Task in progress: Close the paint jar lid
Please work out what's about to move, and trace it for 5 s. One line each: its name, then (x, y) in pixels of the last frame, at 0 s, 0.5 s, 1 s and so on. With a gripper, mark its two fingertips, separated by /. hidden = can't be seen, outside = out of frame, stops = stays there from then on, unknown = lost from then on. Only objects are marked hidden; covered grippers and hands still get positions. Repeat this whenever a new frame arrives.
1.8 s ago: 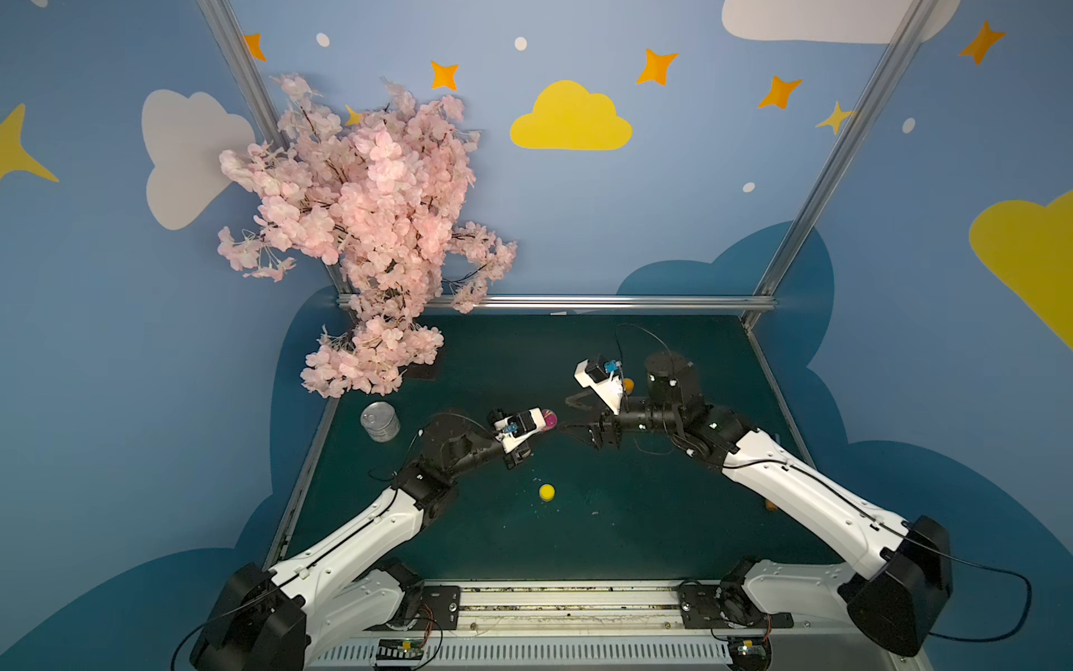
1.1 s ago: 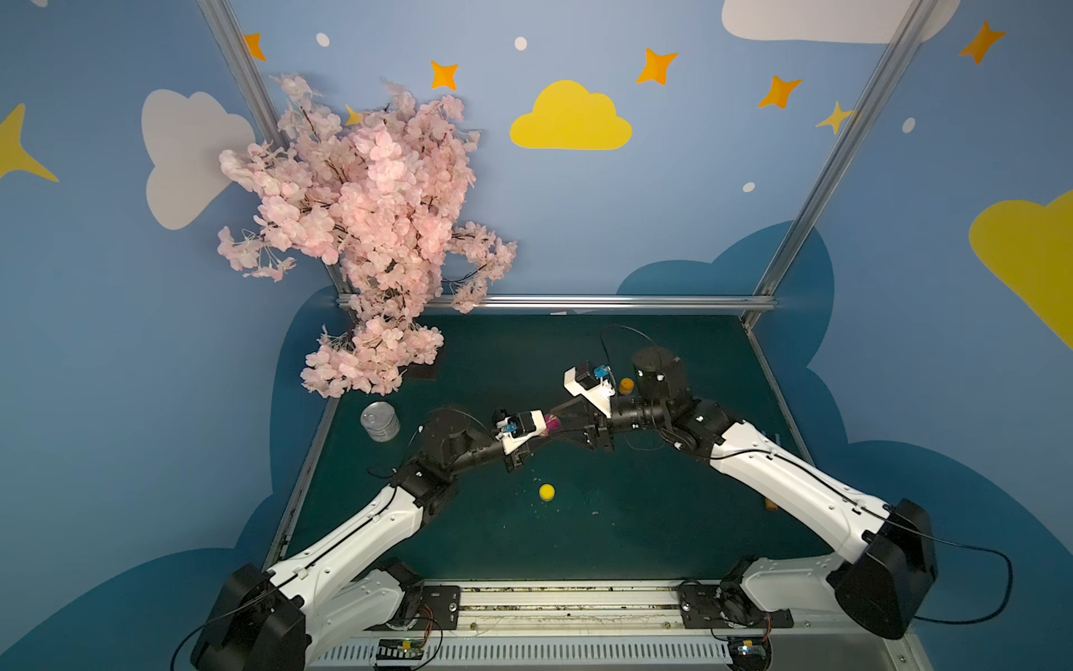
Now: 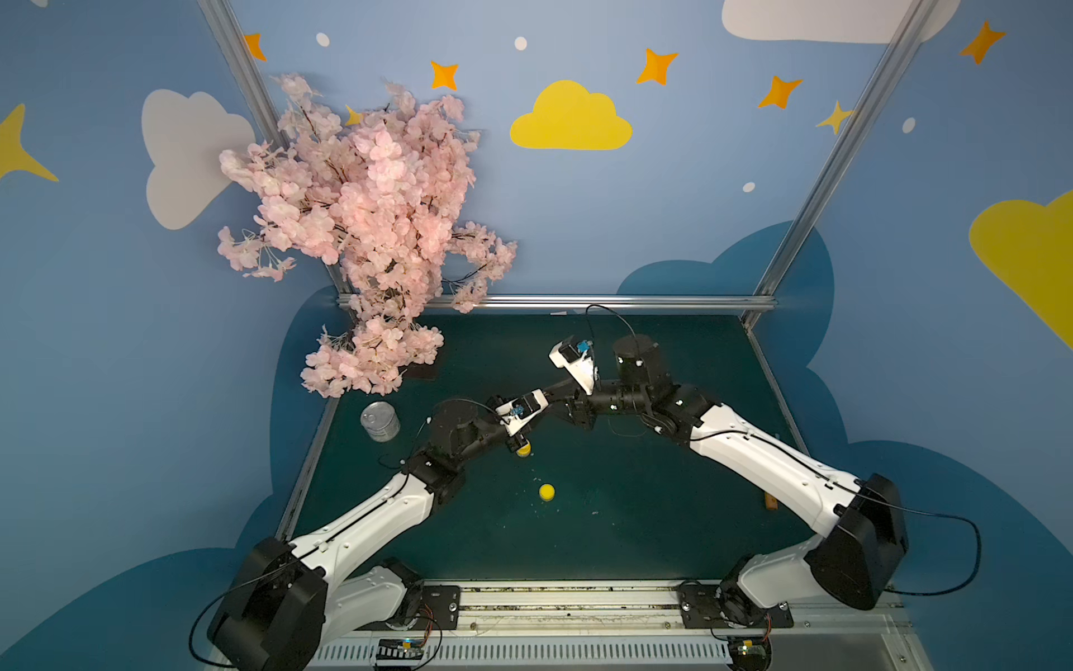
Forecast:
left gripper: (553, 408)/(545, 398) (557, 403)/(548, 393) (560, 407)/(550, 396) (566, 419)/(555, 410) (572, 430)/(560, 425) (578, 442)/(565, 440) (577, 433)/(564, 430) (576, 422)/(562, 417) (575, 414)/(562, 408) stops
right gripper: (543, 401)/(542, 391) (547, 398)/(543, 386) (550, 401)/(546, 389) (583, 410)/(578, 398) (618, 419)/(613, 406) (653, 429)/(647, 415) (638, 421)/(633, 407) (619, 412)/(615, 397) (605, 404)/(602, 389) (599, 398)/(596, 384) (594, 393)/(591, 380)

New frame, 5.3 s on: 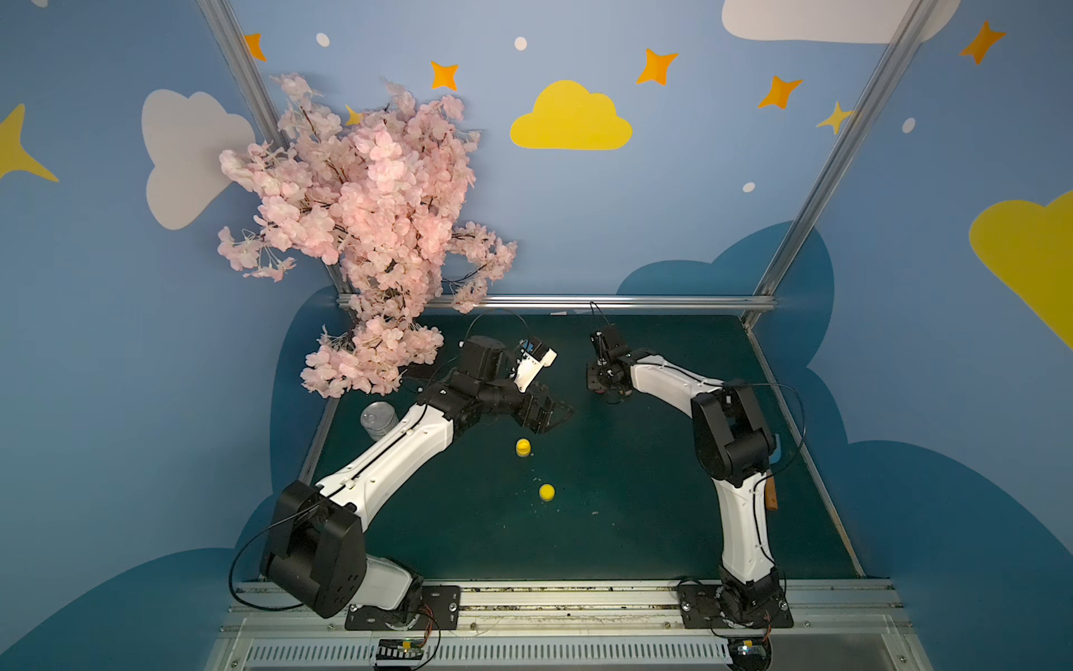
left gripper: (573, 409)/(562, 403) (572, 409)/(560, 403) (572, 409)/(560, 403) (572, 409)/(560, 403) (572, 409)/(560, 401) (575, 420)/(563, 414) (569, 430)/(556, 427) (531, 440)/(519, 437) (520, 443)/(507, 443) (510, 443)/(498, 443) (508, 441)/(498, 441)
right gripper: (592, 391)/(590, 377) (587, 393)/(585, 379) (583, 401)/(582, 386) (585, 403)/(583, 386) (585, 398)/(583, 377) (611, 410)/(605, 389) (627, 429)/(617, 408) (590, 463)/(581, 446) (540, 464)/(532, 446) (526, 463)/(516, 445) (525, 460)/(516, 445)

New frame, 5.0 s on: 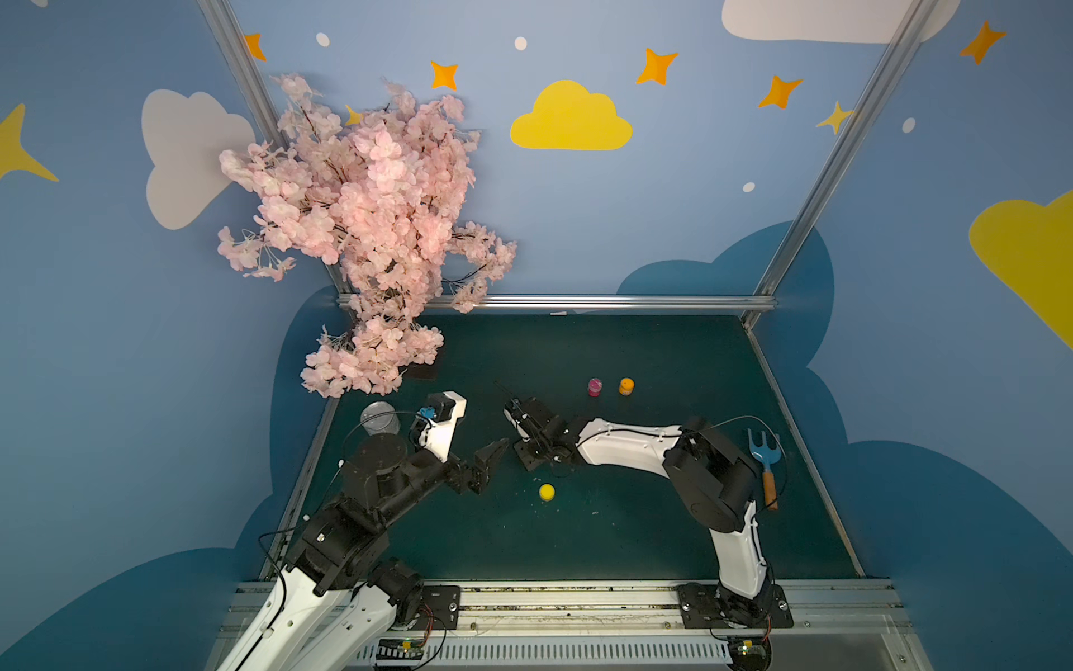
yellow paint jar: hidden hidden hidden hidden (584, 428) (564, 436) (550, 440) (545, 441) (543, 440) stops
left gripper: (508, 441)/(498, 441) (508, 436)/(496, 438) (517, 439)/(506, 439) (536, 447)/(522, 446) (553, 458)/(535, 460) (553, 458)/(533, 459) (553, 453)/(534, 449) (552, 450)/(534, 443) (551, 449)/(533, 441) (548, 448)/(533, 440) (542, 444)/(528, 435)
right gripper: (525, 460)/(516, 445) (525, 458)/(516, 445) (548, 446)/(540, 433) (575, 436)/(569, 423) (588, 438)/(582, 426) (567, 447)/(562, 435) (554, 450)/(549, 438) (550, 451)/(545, 439) (548, 450)/(543, 438) (547, 452)/(541, 438) (580, 466)/(572, 450)

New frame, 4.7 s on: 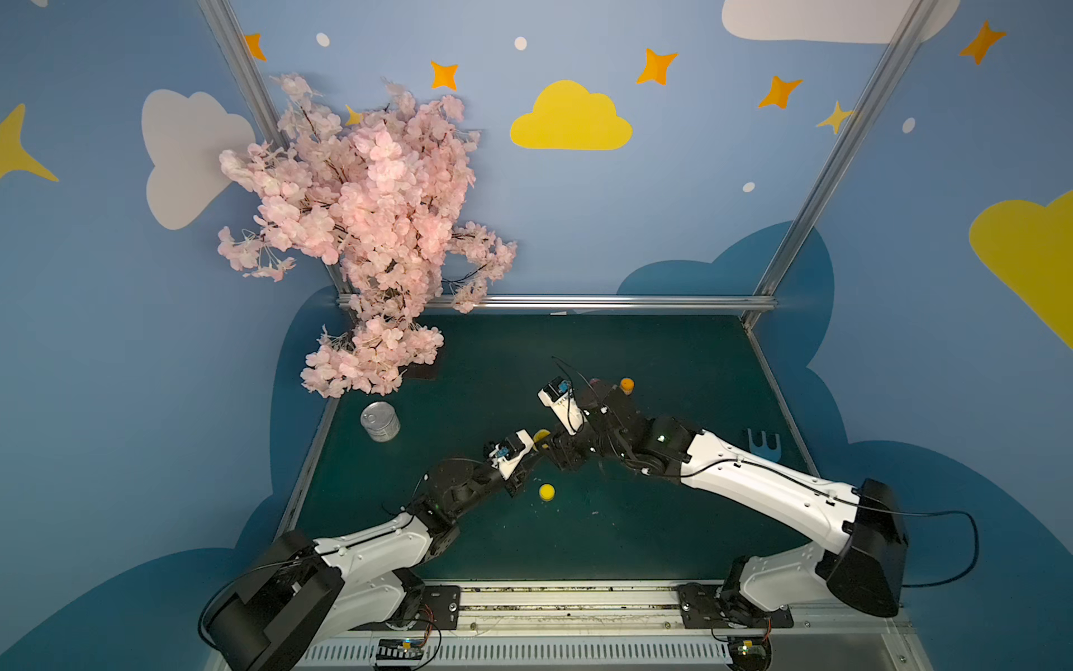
yellow paint jar: (542, 440) (533, 433) (507, 422) (490, 416) (477, 415) (476, 414) (476, 414) (477, 415) (480, 416) (483, 417) (513, 433)
left gripper: (547, 448)/(533, 440) (538, 441)/(525, 433) (512, 430)/(498, 423) (496, 425)/(482, 419) (485, 422)/(469, 418) (483, 421)/(467, 418) (484, 421)/(468, 418) (485, 421)/(468, 418) (488, 423)/(472, 418) (490, 424)/(475, 419) (519, 441)/(505, 433)
right gripper: (547, 453)/(540, 438) (602, 475)/(593, 458) (577, 495)/(568, 478) (550, 505)/(541, 486) (548, 505)/(538, 486) (547, 505)/(537, 488) (546, 504)/(536, 489) (548, 502)/(540, 489) (566, 499)/(557, 485) (583, 495)/(575, 481) (600, 480)/(594, 466)

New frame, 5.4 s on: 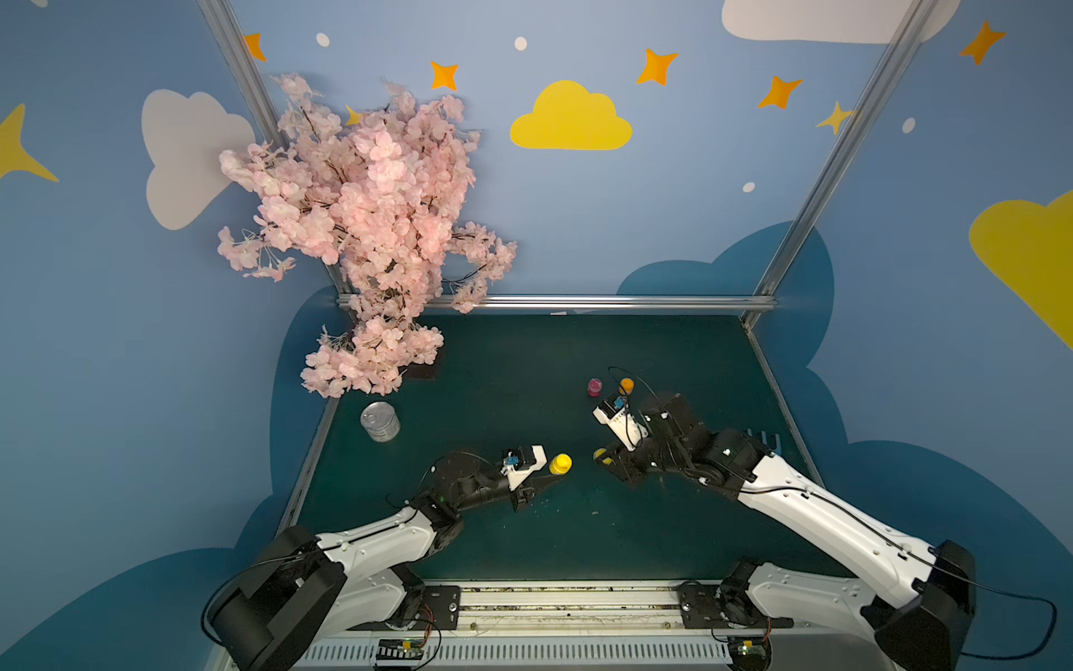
yellow paint jar: (560, 465) (565, 468) (564, 467) (563, 466) (562, 468) (556, 468) (546, 464) (530, 453) (529, 450) (530, 446) (535, 437)
yellow jar lid: (602, 456) (575, 466) (569, 460) (567, 460) (565, 463) (559, 463) (550, 459) (535, 448) (533, 445) (533, 442) (538, 433)
left gripper: (563, 475)/(553, 463) (567, 478)/(558, 468) (567, 477)/(557, 467) (567, 476)/(557, 466) (565, 478)/(555, 468) (559, 478)/(549, 468) (550, 472)/(540, 462) (535, 461)/(524, 451) (534, 459)/(521, 449) (535, 454)/(521, 445) (540, 446)/(527, 437)
right gripper: (604, 465)/(599, 451) (577, 475)/(575, 461) (572, 469)/(571, 457) (570, 468)/(569, 456) (567, 471)/(565, 459) (562, 471)/(561, 460) (553, 467)/(551, 455) (539, 456)/(534, 443) (536, 454)/(532, 440) (538, 454)/(534, 438) (547, 469)/(548, 448)

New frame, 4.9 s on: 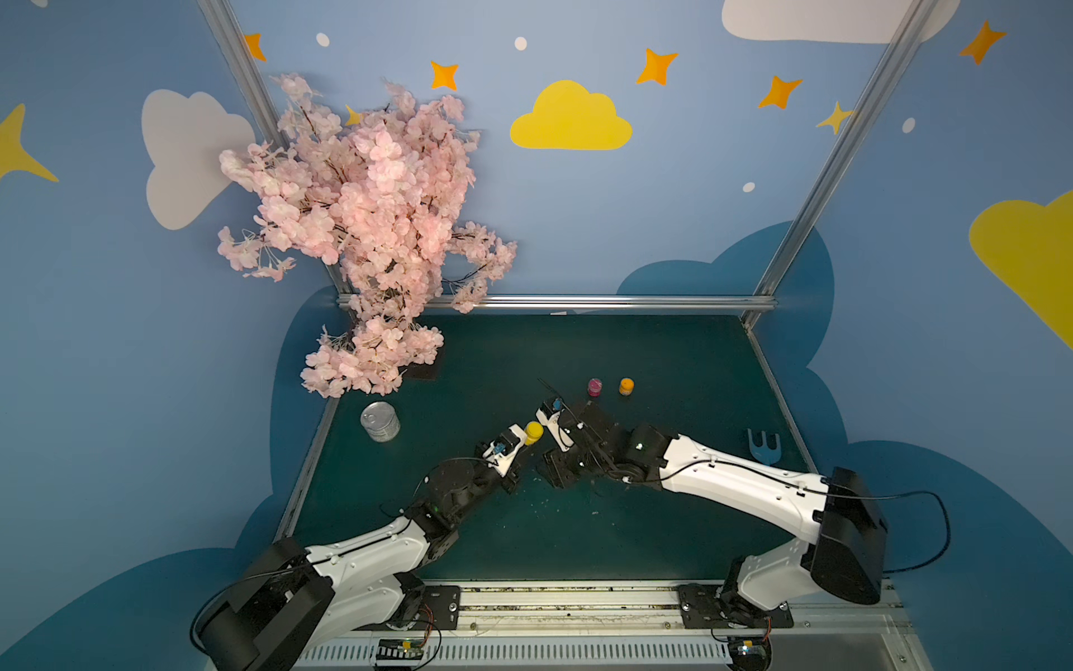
yellow paint jar: (531, 434) (550, 450) (565, 476) (565, 475) (565, 475) (555, 455) (543, 432) (540, 419) (551, 445) (564, 476) (570, 490)
yellow jar lid: (535, 429) (553, 446) (570, 473) (570, 472) (570, 471) (559, 451) (547, 428) (542, 414) (554, 440) (567, 472) (573, 486)
left gripper: (536, 443)/(523, 434) (552, 460)/(542, 450) (567, 486)/(558, 476) (567, 486)/(558, 475) (567, 486)/(558, 475) (558, 465)/(547, 455) (548, 443)/(535, 432) (544, 429)/(530, 419) (554, 455)/(543, 445) (566, 487)/(557, 475) (572, 502)/(563, 488)
right gripper: (538, 468)/(536, 448) (582, 473)/(593, 450) (573, 484)/(582, 457) (571, 483)/(578, 459) (568, 481)/(573, 461) (557, 461)/(562, 442) (545, 438)/(550, 421) (545, 439)/(557, 418) (570, 459)/(591, 434) (572, 483)/(587, 452) (565, 497)/(572, 461)

